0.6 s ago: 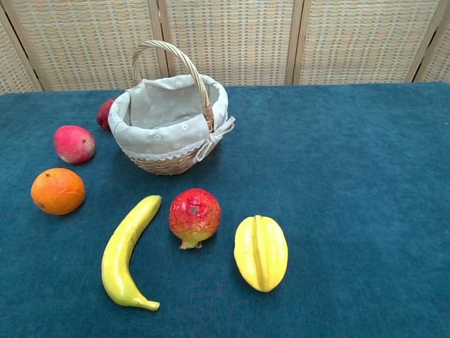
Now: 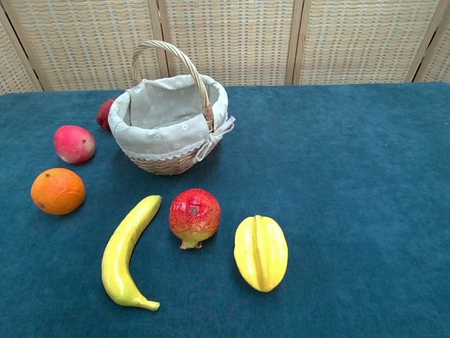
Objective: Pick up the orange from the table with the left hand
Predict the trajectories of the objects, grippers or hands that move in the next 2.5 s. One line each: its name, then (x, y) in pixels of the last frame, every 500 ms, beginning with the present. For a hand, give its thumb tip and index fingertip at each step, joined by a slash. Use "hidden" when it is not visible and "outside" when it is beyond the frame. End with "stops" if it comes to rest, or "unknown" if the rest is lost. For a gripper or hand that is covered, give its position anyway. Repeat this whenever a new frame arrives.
orange: (58, 191) (58, 191) (39, 125) (62, 65) (147, 95) (179, 130)
robot hand: outside (37, 215)/(76, 141) (28, 151)/(55, 90) (54, 87)/(70, 34) (87, 81)/(95, 19) (38, 66)/(35, 0)

